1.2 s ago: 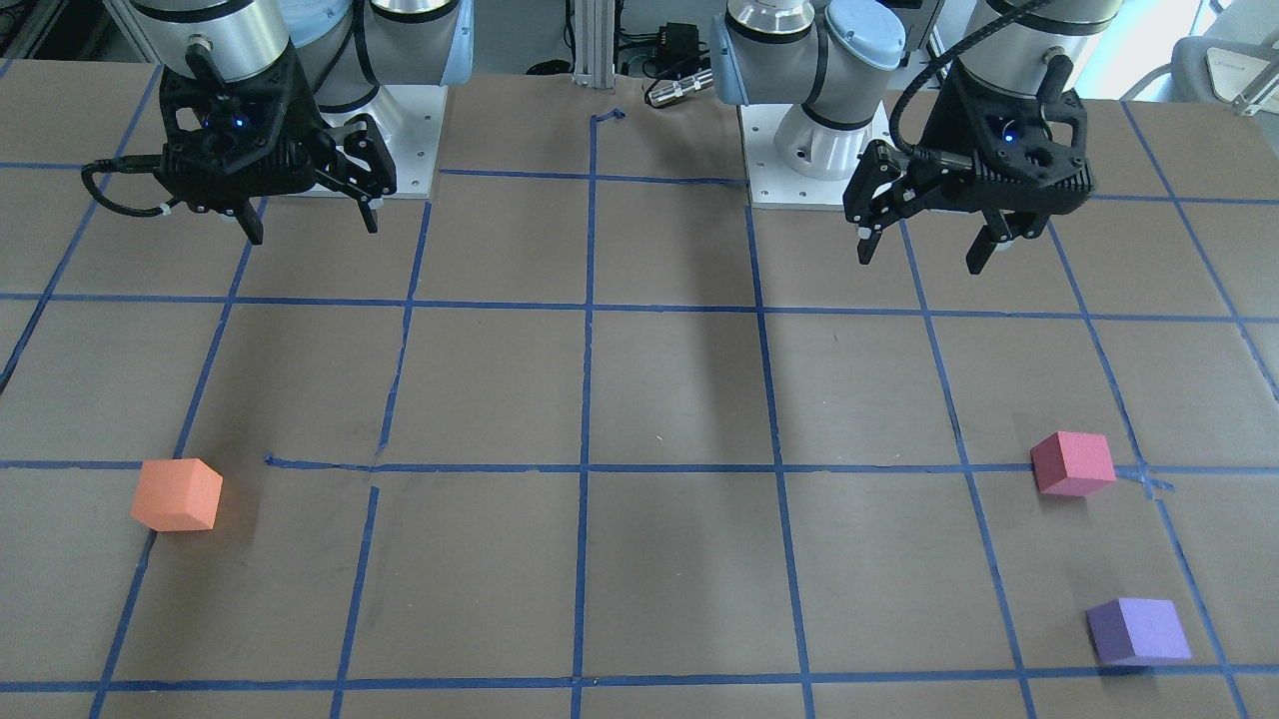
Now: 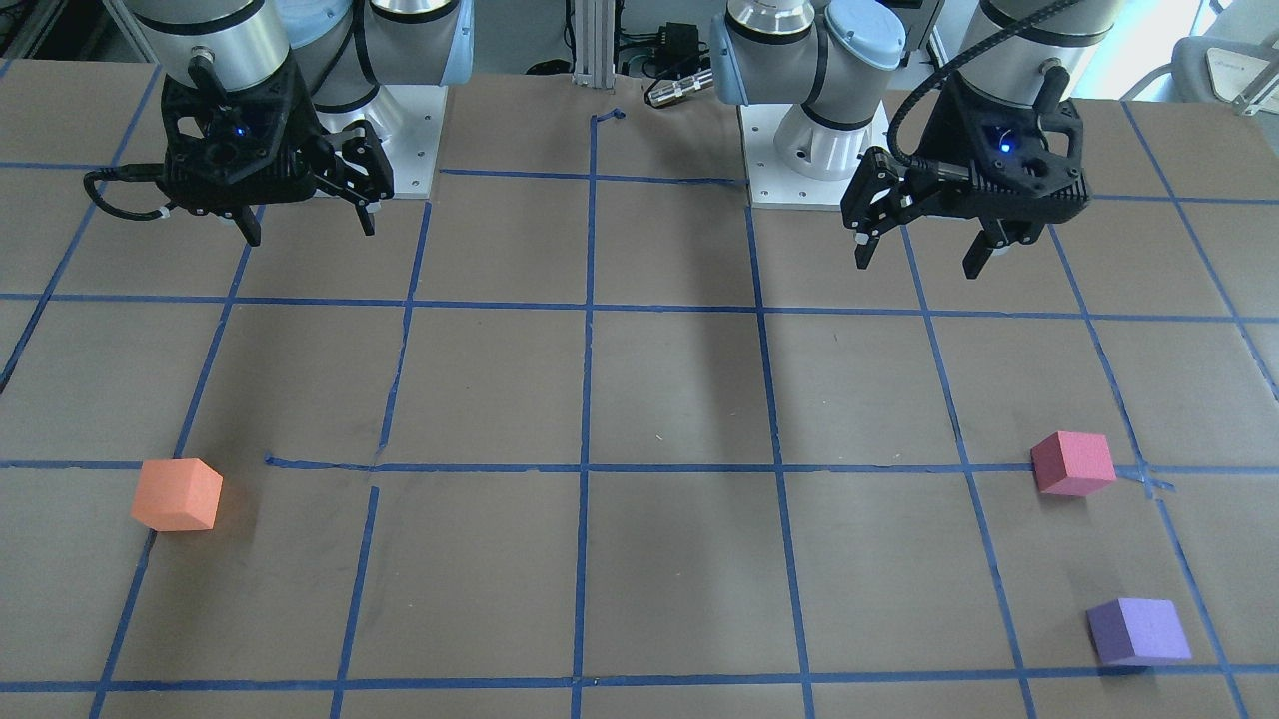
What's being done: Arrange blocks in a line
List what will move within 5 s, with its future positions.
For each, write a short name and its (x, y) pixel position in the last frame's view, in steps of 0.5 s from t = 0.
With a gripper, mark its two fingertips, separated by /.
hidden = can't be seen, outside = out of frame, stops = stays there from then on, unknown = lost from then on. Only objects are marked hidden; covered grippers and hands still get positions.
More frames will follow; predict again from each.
robot's right gripper: (367, 229)/(262, 238) (368, 229)/(264, 238) (366, 233)/(261, 242) (362, 237)/(258, 246) (351, 243)/(246, 251) (289, 271)/(182, 284) (197, 352)/(93, 366) (188, 452)/(91, 464) (191, 507)/(102, 518) (201, 504)/(115, 514) (204, 500)/(141, 508)

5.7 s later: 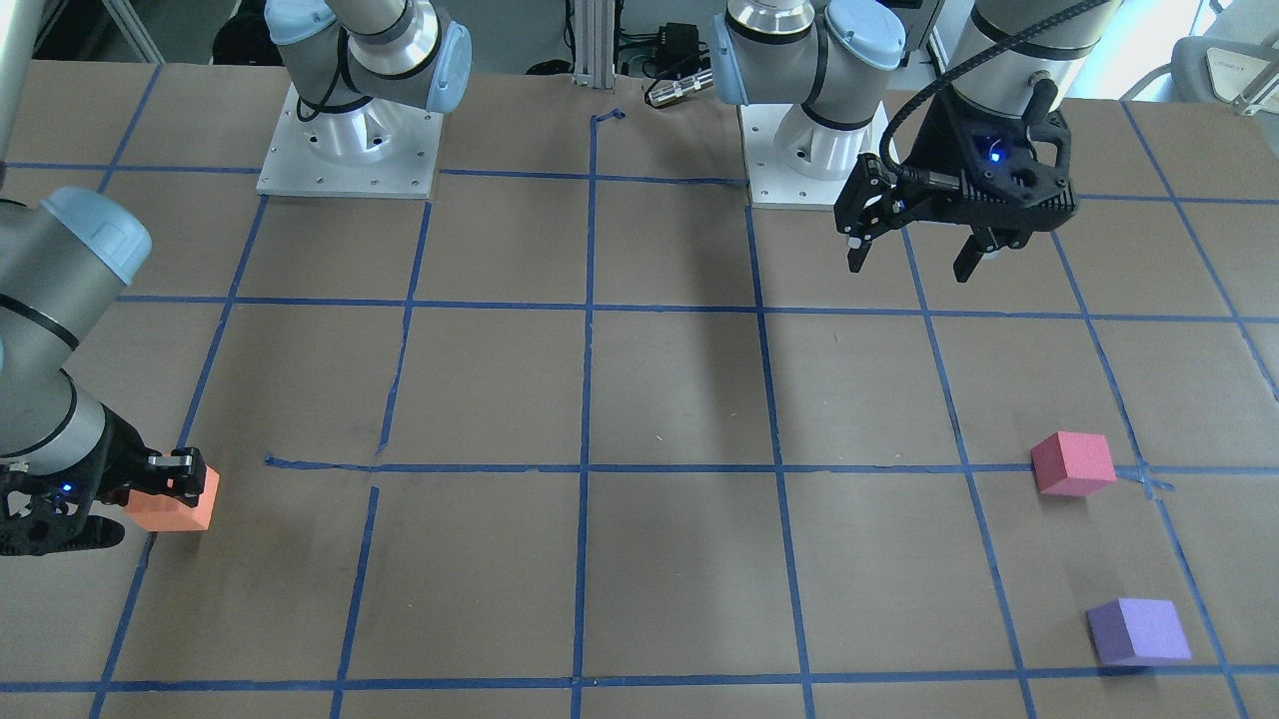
orange block: (172, 495) (323, 500) (475, 505) (564, 509) (593, 511) (621, 513) stops
robot's left gripper: (951, 276)/(855, 267) (951, 277)/(854, 268) (950, 277)/(854, 268) (949, 275)/(853, 266) (950, 273)/(853, 265) (949, 276)/(853, 268) (953, 293)/(856, 285) (961, 296)/(863, 287) (955, 352)/(861, 346) (841, 469)/(752, 462) (711, 525)/(629, 519)
robot's right gripper: (195, 500)/(145, 504) (346, 488)/(296, 486) (514, 494)/(467, 491) (597, 510)/(552, 509) (628, 514)/(585, 515) (641, 513)/(598, 515) (656, 502)/(577, 504) (575, 431)/(485, 430) (419, 337)/(318, 344) (377, 310)/(271, 314) (370, 278)/(263, 281)

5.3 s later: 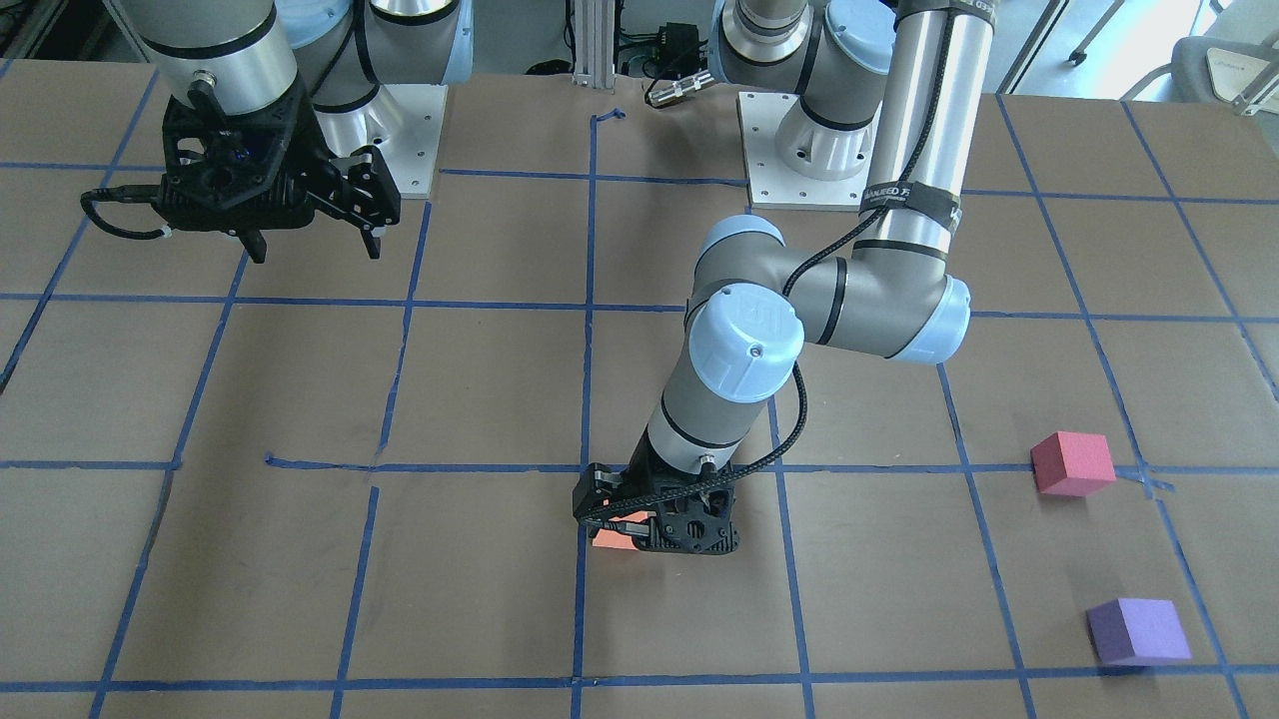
orange block: (621, 513) (658, 523) (694, 532) (759, 540) (923, 544) (1087, 547) (1096, 543) stops
robot's left gripper: (674, 535)/(595, 531) (649, 524)/(574, 522) (639, 521)/(597, 521) (780, 547)/(738, 551) (1000, 556)/(963, 556) (1110, 556)/(1074, 555) (1152, 545)/(1117, 543) (1132, 548)/(1100, 548) (1124, 551)/(1092, 550) (1151, 555)/(1094, 551) (1188, 450)/(1103, 448)
robot's right gripper: (372, 253)/(267, 257) (361, 240)/(256, 247) (352, 232)/(247, 239) stops

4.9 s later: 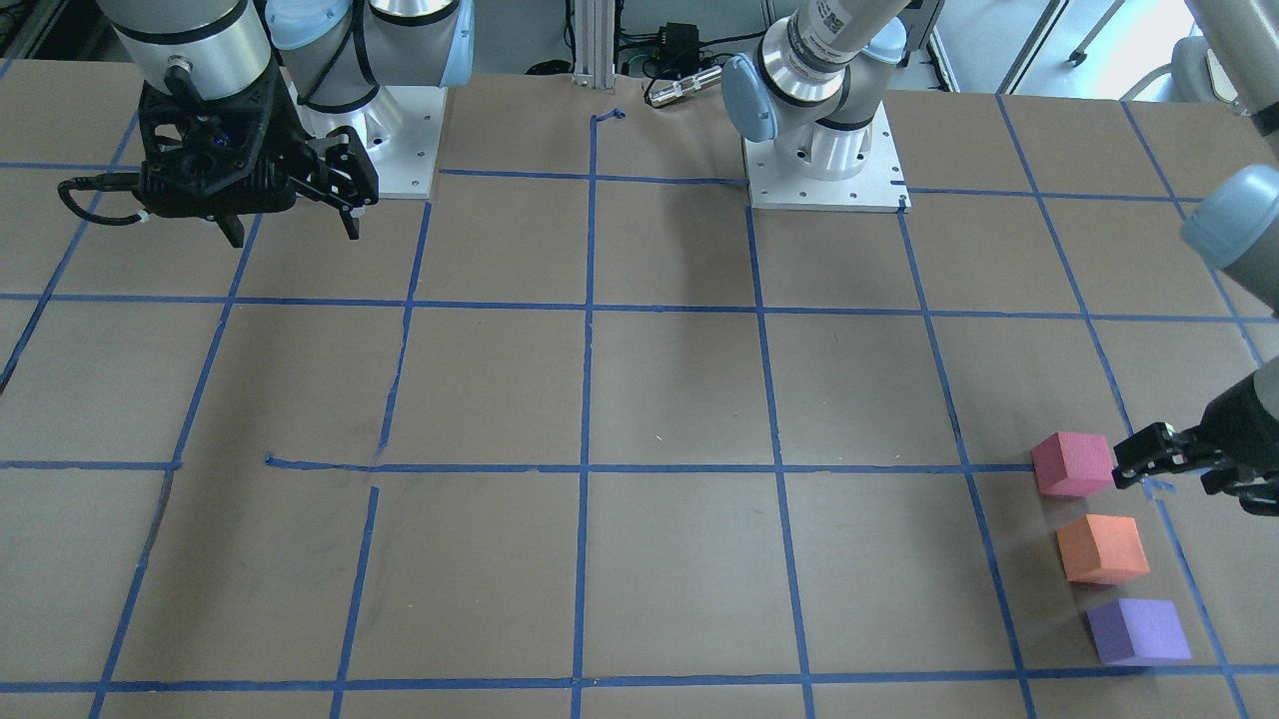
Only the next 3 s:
robot's left gripper: (1197, 491)/(1115, 487) (1019, 378)/(927, 383) (830, 302)/(732, 299) (893, 245)/(793, 245) (972, 220)/(871, 221) stops

